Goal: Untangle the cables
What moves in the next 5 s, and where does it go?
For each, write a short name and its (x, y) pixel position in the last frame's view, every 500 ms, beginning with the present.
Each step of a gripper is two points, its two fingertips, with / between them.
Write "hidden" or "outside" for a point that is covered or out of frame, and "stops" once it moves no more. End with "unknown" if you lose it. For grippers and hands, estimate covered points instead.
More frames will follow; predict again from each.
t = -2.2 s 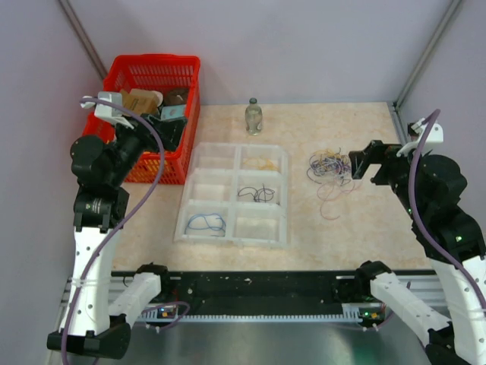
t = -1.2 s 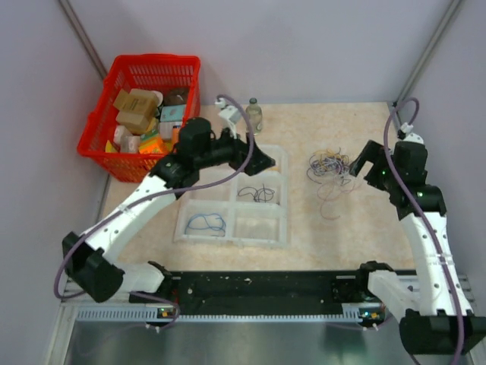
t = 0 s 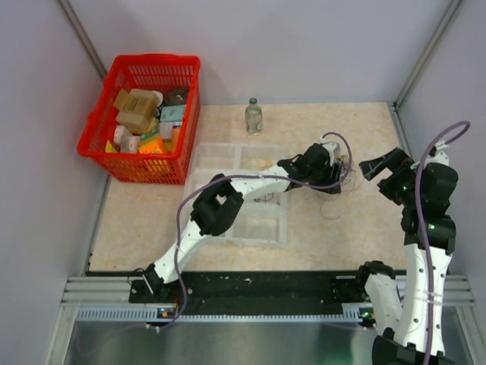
pink cable: (336, 193) (337, 192) (338, 186) (339, 176) (339, 167) (338, 162) (336, 159) (333, 158) (323, 147) (323, 147) (324, 163)
robot's left gripper: (328, 188)/(340, 192) (333, 191)/(333, 191) (336, 171)/(336, 171) (335, 160)/(335, 160) (342, 149)/(342, 149) (345, 147)/(345, 147) (347, 145)/(347, 145) (337, 142)/(337, 142) (306, 131)/(306, 131) (308, 130)/(310, 132) (322, 152)/(326, 158)
robot's right gripper: (363, 163)/(382, 179) (352, 171)/(369, 187) (354, 171)/(371, 189) (343, 165)/(357, 182) (336, 168)/(336, 189) (345, 162)/(343, 183) (346, 153)/(342, 170) (336, 157)/(336, 157) (344, 128)/(344, 129) (332, 111)/(332, 111) (321, 128)/(322, 128)

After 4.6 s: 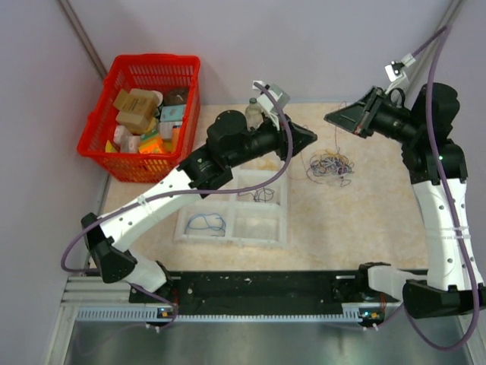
pink cable: (322, 148) (325, 168) (331, 172) (323, 181) (325, 190) (324, 200) (323, 211) (320, 222) (321, 223) (317, 220) (315, 218)
robot's left gripper: (313, 133)/(316, 135) (324, 152)/(328, 158) (326, 152)/(333, 157) (333, 153)/(335, 154) (329, 152)/(329, 152) (331, 159)/(331, 159) (335, 189)/(335, 189) (330, 211)/(330, 211) (331, 187)/(331, 187) (321, 196)/(323, 197) (307, 202)/(324, 217)
robot's right gripper: (325, 116)/(325, 117) (321, 132)/(321, 132) (323, 129)/(324, 129) (323, 128)/(323, 128) (324, 142)/(344, 153) (352, 164)/(380, 177) (356, 162)/(385, 175) stops

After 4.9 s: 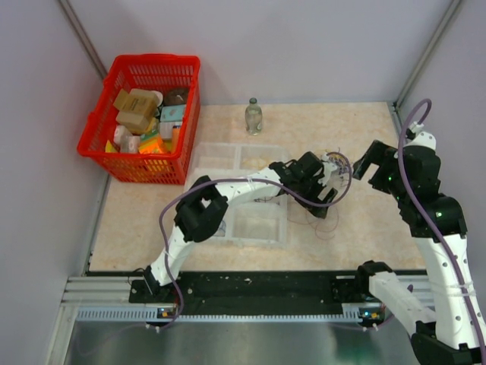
pink cable: (315, 218) (315, 218) (315, 218) (316, 217) (313, 212) (304, 201) (289, 184) (247, 168) (231, 176) (222, 181) (214, 185)
robot's left gripper: (307, 203)/(324, 217) (319, 192)/(335, 208) (310, 195)/(325, 213) (314, 200)/(323, 212) (317, 209)/(317, 209) (321, 196)/(321, 196) (288, 172)/(288, 172) (233, 153)/(233, 153) (226, 168)/(226, 168) (206, 176)/(206, 176) (198, 187)/(198, 187)
robot's right gripper: (356, 164)/(386, 175) (354, 165)/(383, 175) (363, 162)/(392, 175) (363, 160)/(392, 173) (362, 160)/(390, 172) (363, 162)/(391, 174) (343, 163)/(369, 172) (319, 166)/(342, 175) (321, 145)/(345, 154) stops

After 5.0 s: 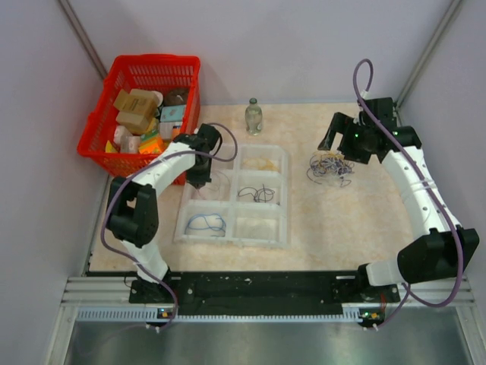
white cable: (329, 169) (329, 169) (329, 169) (329, 169) (329, 169) (329, 169) (327, 171) (327, 172) (327, 172) (327, 172) (324, 190)
tangle of purple cables: (329, 167) (329, 167) (329, 167) (329, 167) (329, 167) (329, 167) (327, 168) (327, 168) (327, 168) (326, 168) (323, 186)
yellow cable: (330, 157) (330, 157) (330, 157) (330, 157) (330, 157) (330, 157) (330, 157) (330, 157) (330, 157) (330, 157) (329, 176)
robot's left gripper: (198, 187)/(198, 187) (198, 186)/(198, 186) (195, 188)/(203, 189) (195, 177)/(208, 179) (242, 146)/(254, 149) (253, 167)/(265, 171) (276, 165)/(288, 170) (292, 174)/(303, 179) (277, 180)/(289, 187) (272, 178)/(283, 186) (280, 182)/(290, 188)
robot's right gripper: (320, 147)/(345, 156) (320, 144)/(345, 154) (321, 144)/(346, 155) (317, 149)/(339, 160) (332, 156)/(341, 163) (329, 163)/(344, 168) (334, 183)/(334, 183) (329, 189)/(339, 194) (327, 172)/(337, 177) (325, 179)/(329, 181) (325, 205)/(325, 205)

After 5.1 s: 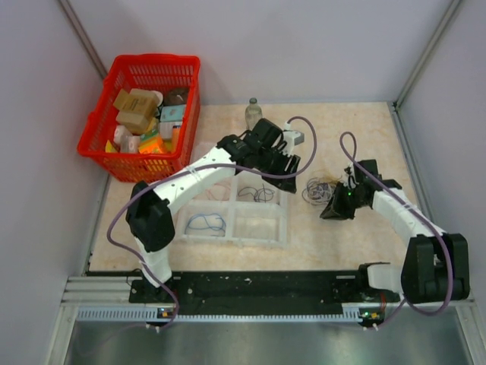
white cable: (323, 196) (327, 202) (327, 202) (327, 202) (327, 202) (327, 202) (328, 203) (328, 205) (327, 198) (319, 178) (309, 145)
tangle of purple cables: (322, 192) (328, 198) (331, 199) (332, 199) (332, 199) (332, 199) (332, 199) (331, 199) (328, 199) (322, 200) (331, 200)
yellow cable: (329, 183) (331, 186) (334, 188) (336, 189) (336, 189) (336, 189) (336, 188) (336, 187) (333, 187) (325, 190) (330, 193)
robot's left gripper: (285, 186)/(295, 192) (305, 202)/(315, 208) (311, 209)/(321, 214) (317, 210)/(325, 215) (323, 209)/(327, 212) (323, 213)/(325, 214) (324, 212)/(324, 212) (327, 210)/(327, 210) (322, 201)/(322, 201) (319, 162)/(319, 162) (303, 121)/(303, 121)
robot's right gripper: (321, 215)/(323, 217) (343, 210)/(356, 219) (340, 207)/(349, 215) (343, 204)/(351, 211) (342, 203)/(349, 210) (340, 202)/(348, 210) (333, 208)/(340, 215) (331, 203)/(338, 210) (338, 203)/(345, 210) (343, 195)/(351, 203) (363, 187)/(373, 196)

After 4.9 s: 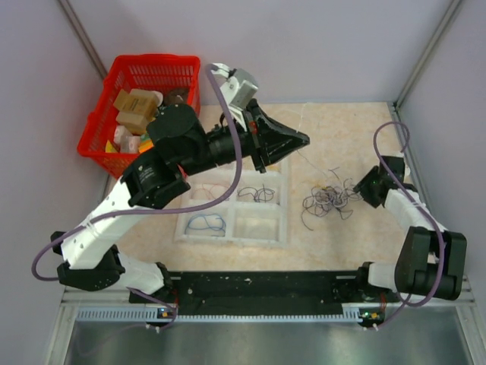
white cable: (310, 150) (307, 134) (311, 137) (303, 145) (295, 151) (302, 154) (309, 171) (315, 207) (317, 240) (308, 251) (305, 252)
tangle of purple cables: (327, 201) (341, 197) (326, 202) (323, 202) (323, 202) (321, 202) (320, 201) (320, 201) (320, 200) stops
yellow cable: (325, 192) (340, 196) (331, 197) (328, 197) (327, 196) (327, 195) (326, 193) (326, 192) stops
robot's left gripper: (308, 137)/(308, 137) (288, 115)/(288, 115) (308, 116)/(308, 116) (314, 129)/(314, 129) (297, 123)/(297, 123) (289, 132)/(289, 132) (295, 145)/(295, 145) (324, 220)/(324, 220) (313, 238)/(313, 238) (309, 239)/(310, 240) (305, 240)/(311, 244)
robot's right gripper: (356, 190)/(365, 198) (367, 174)/(383, 187) (348, 165)/(369, 178) (308, 184)/(316, 202) (299, 178)/(301, 197) (315, 152)/(315, 152) (337, 144)/(337, 144) (347, 197)/(347, 197) (326, 232)/(326, 232) (314, 230)/(327, 239) (307, 227)/(323, 244)

